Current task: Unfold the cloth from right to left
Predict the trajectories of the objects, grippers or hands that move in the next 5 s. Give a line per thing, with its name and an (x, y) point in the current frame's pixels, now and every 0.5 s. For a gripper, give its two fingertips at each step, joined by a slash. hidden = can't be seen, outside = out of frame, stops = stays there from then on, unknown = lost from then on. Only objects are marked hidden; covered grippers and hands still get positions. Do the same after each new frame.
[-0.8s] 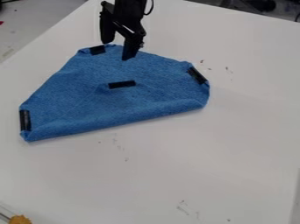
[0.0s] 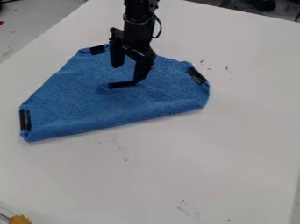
blue cloth with black tape: (111, 92) (112, 91) (113, 90) (111, 91) (109, 92) (106, 94) stops
black robot gripper: (116, 67)/(136, 83) (123, 76)/(138, 87) (129, 84)/(141, 91) (128, 86)/(140, 94) (121, 84)/(138, 97) (111, 78)/(130, 94) (104, 78)/(123, 93) (93, 82)/(111, 96) (91, 89)/(104, 99) (95, 88)/(102, 93) (105, 110)/(112, 114)

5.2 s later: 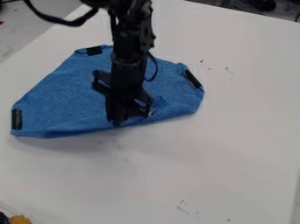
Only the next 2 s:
blue cloth with black tape: (104, 93) (103, 106) (103, 113) (103, 119) (103, 125)
black robot gripper: (110, 122)/(117, 126) (103, 159)/(111, 164) (96, 173)/(104, 180) (94, 174)/(116, 186) (92, 175)/(127, 193)

